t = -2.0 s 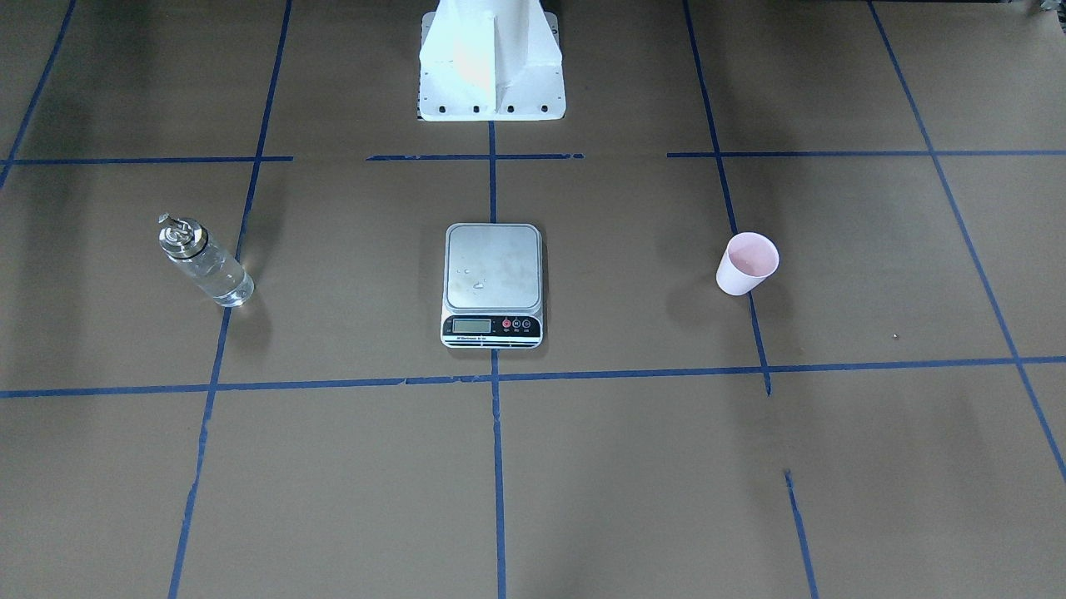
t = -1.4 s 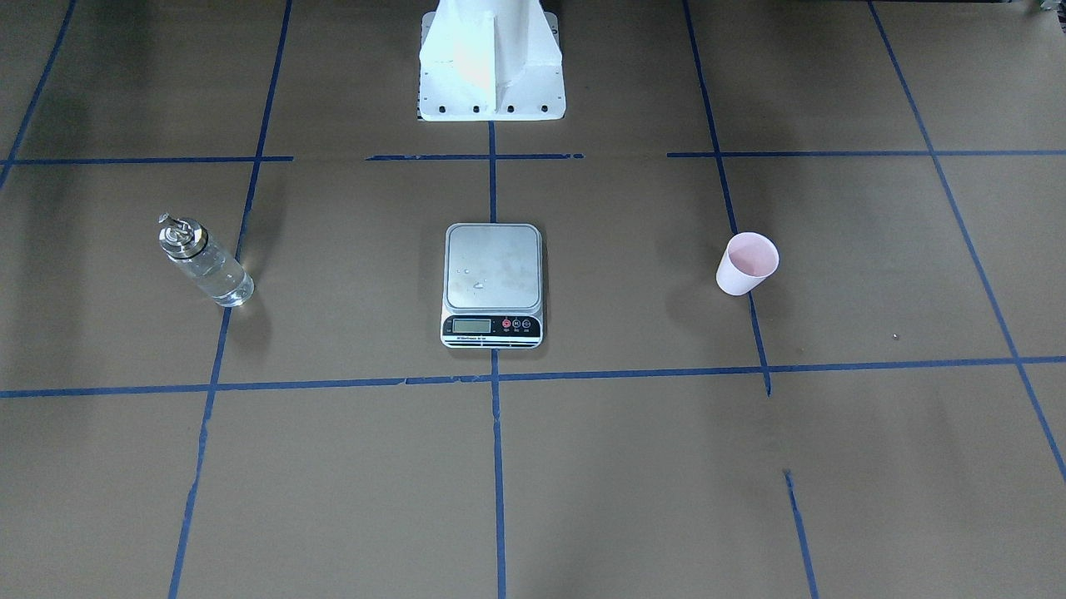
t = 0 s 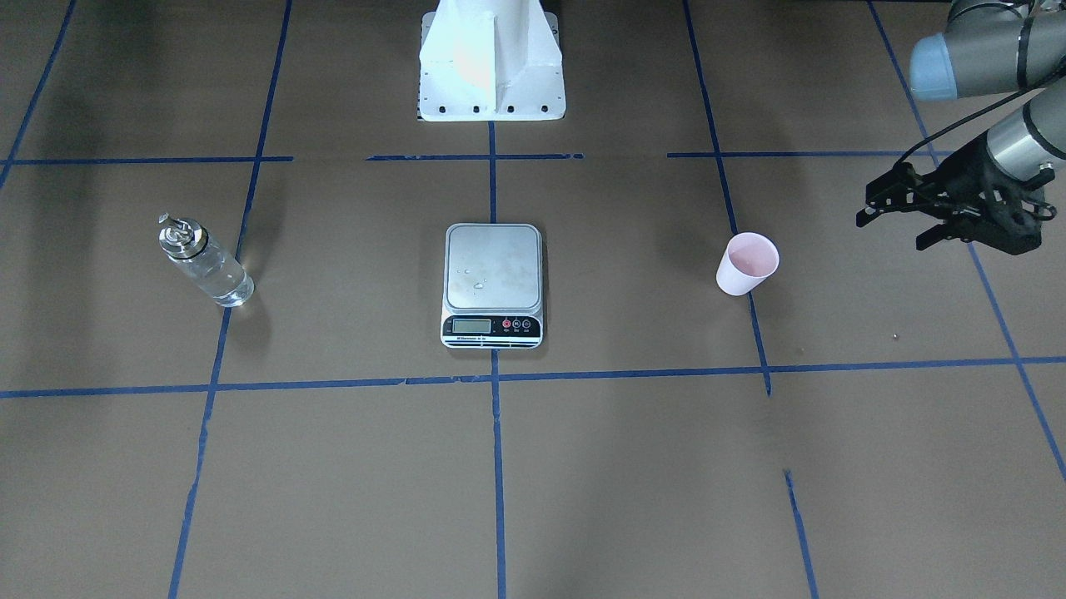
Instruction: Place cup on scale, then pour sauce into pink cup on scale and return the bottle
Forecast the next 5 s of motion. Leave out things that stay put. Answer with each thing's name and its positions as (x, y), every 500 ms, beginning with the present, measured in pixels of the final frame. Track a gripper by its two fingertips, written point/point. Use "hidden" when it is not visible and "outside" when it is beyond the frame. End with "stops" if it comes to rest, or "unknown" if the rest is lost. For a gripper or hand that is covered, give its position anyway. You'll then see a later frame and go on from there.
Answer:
pink cup: (746, 265) (746, 265) (746, 265) (746, 265) (746, 265) (741, 260) (647, 247) (564, 249) (491, 251) stops
robot's left gripper: (897, 246)/(842, 224) (844, 253)/(789, 235) (817, 260)/(762, 247) (811, 267)/(757, 257) (792, 271)/(753, 264) (760, 259)/(758, 259) (654, 240)/(653, 240) (548, 250)/(546, 250) (519, 247)/(517, 247) (521, 249)/(518, 249) (528, 242)/(496, 239)

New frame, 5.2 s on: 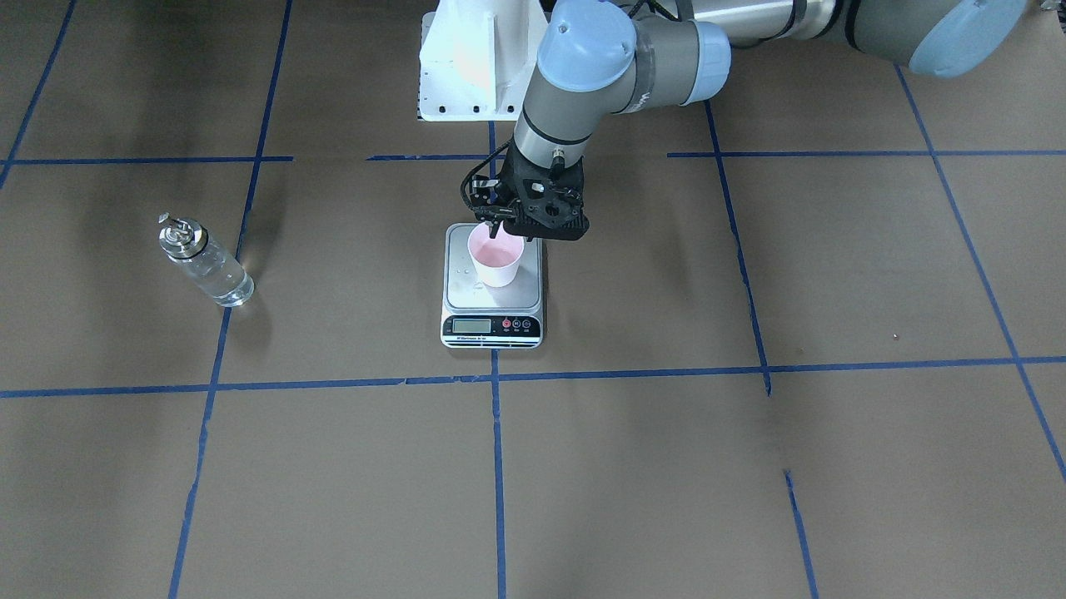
robot's left gripper: (526, 237)/(493, 234) (537, 242)/(503, 238) (544, 247)/(510, 244) (551, 252)/(517, 250) (590, 268)/(556, 266) (678, 280)/(642, 276) (712, 285)/(675, 281) stops
robot's right gripper: outside (78, 198)/outside (166, 183)/(95, 194) (230, 189)/(162, 195) (241, 213)/(174, 212) (240, 229)/(175, 225) (247, 244)/(184, 241) (248, 251)/(185, 248) (249, 252)/(186, 250) (247, 254)/(183, 251) (243, 259)/(179, 255)

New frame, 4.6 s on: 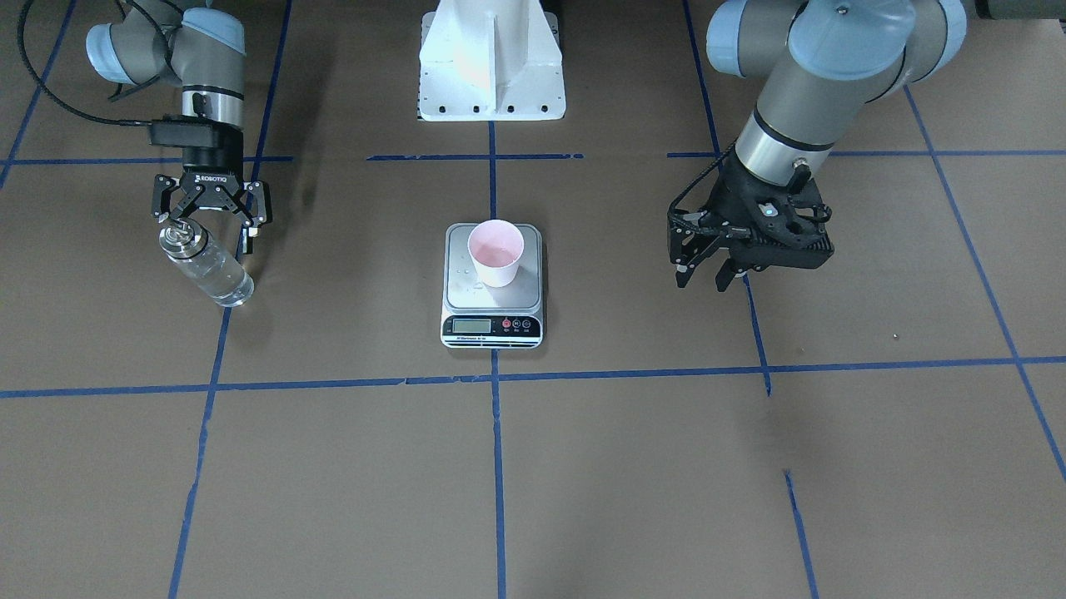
clear glass bottle with metal spout: (208, 265) (208, 265) (208, 265) (210, 265) (212, 265) (225, 263) (256, 257) (294, 254) (340, 251) (368, 248) (362, 248)
robot's left gripper: (717, 286)/(680, 282) (718, 286)/(681, 282) (718, 285)/(681, 281) (718, 284)/(681, 281) (718, 284)/(681, 281) (718, 282)/(681, 279) (758, 285)/(720, 280) (883, 299)/(840, 292) (953, 299)/(909, 291) stops
robot's right gripper: (246, 254)/(182, 251) (242, 261)/(179, 257) (254, 274)/(191, 273) (263, 281)/(201, 282) (249, 286)/(204, 288) (246, 289)/(199, 290) (277, 286)/(228, 286) (337, 278)/(290, 281) (377, 278)/(331, 274) (372, 274)/(334, 265) (361, 273)/(331, 262)

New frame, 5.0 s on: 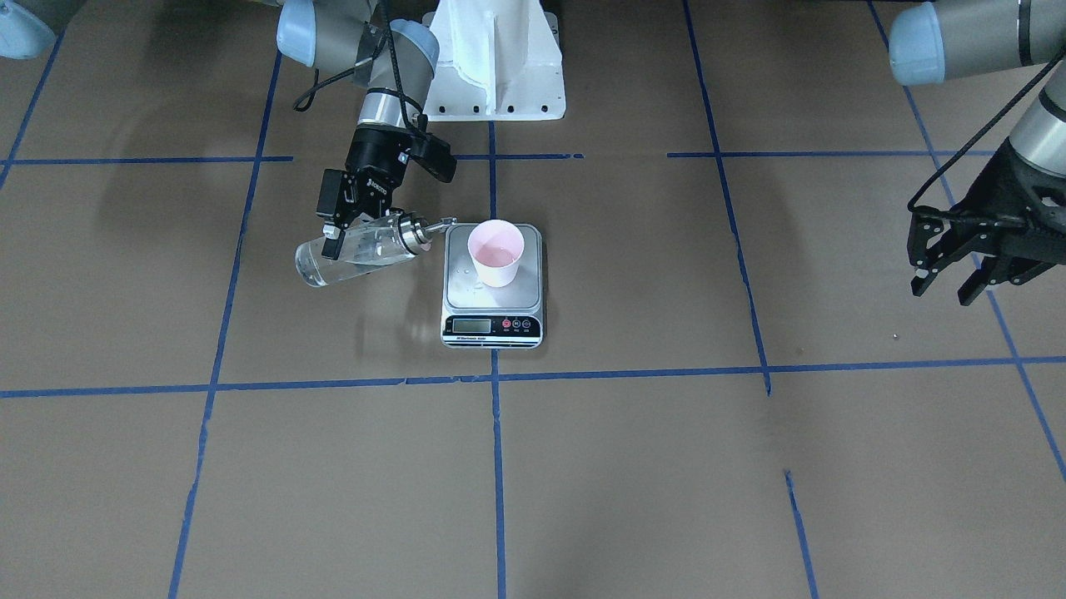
clear glass bottle with metal spout: (361, 248) (362, 247) (363, 246) (365, 246) (367, 246) (369, 245) (371, 243) (360, 234) (349, 224) (325, 222) (273, 233)
robot's right gripper: (361, 273)/(331, 262) (357, 271)/(334, 259) (351, 269)/(334, 258) (349, 269)/(338, 257) (347, 270)/(341, 258) (350, 269)/(345, 257) (353, 268)/(346, 255) (356, 269)/(332, 253) (358, 253)/(316, 239) (326, 257)/(275, 251) (284, 261)/(231, 260)

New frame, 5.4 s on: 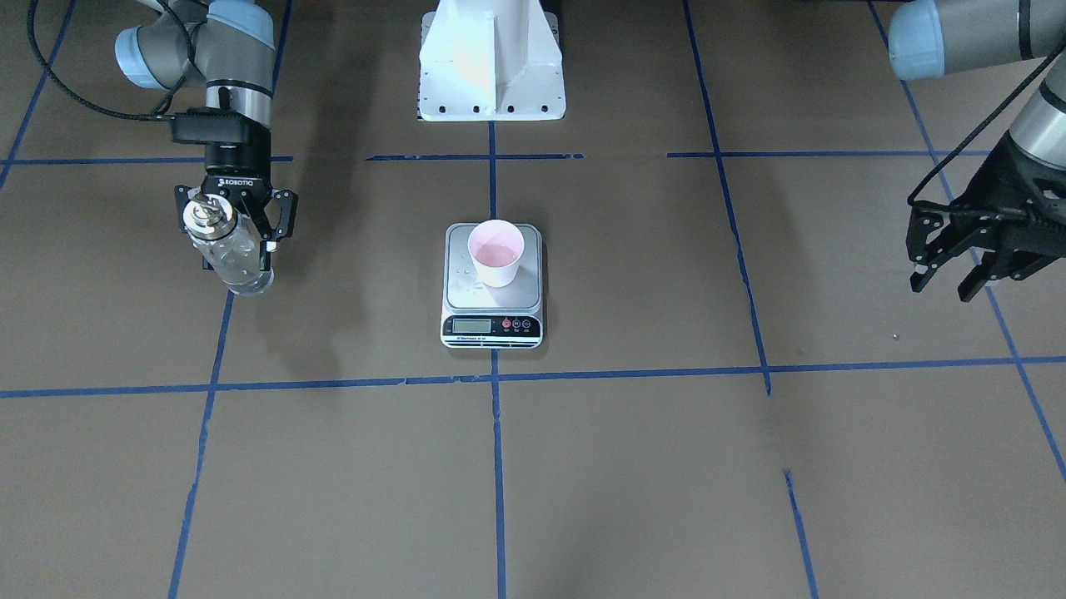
clear glass bottle with metal spout: (228, 243) (221, 256) (221, 264) stops
robot's right gripper: (263, 272)/(214, 271) (252, 285)/(205, 283) (252, 292)/(206, 290) (257, 291)/(212, 289) (256, 292)/(212, 291) (255, 294)/(211, 293) (261, 289)/(198, 286) (259, 273)/(196, 271) (250, 250)/(187, 251) (210, 235)/(149, 240) (175, 257)/(111, 260)

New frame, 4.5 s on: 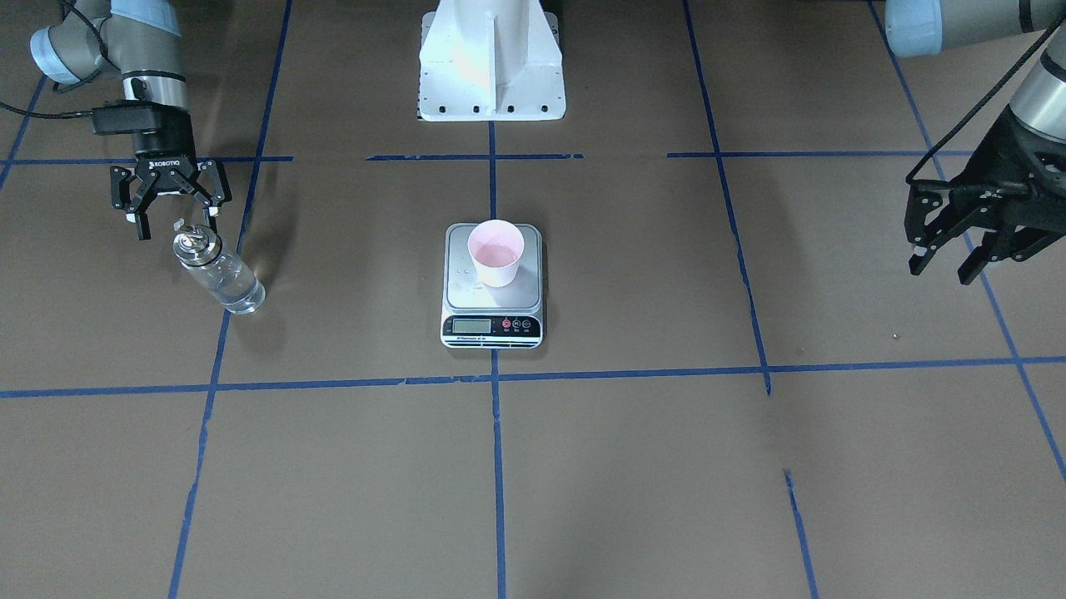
robot's left gripper: (961, 278)/(915, 270) (962, 282)/(916, 274) (971, 295)/(926, 285) (1038, 326)/(996, 314) outside outside outside outside outside outside outside
robot's right gripper: (211, 235)/(149, 240) (177, 256)/(113, 260) (114, 279)/(44, 283) (8, 276)/outside outside outside outside outside outside stops

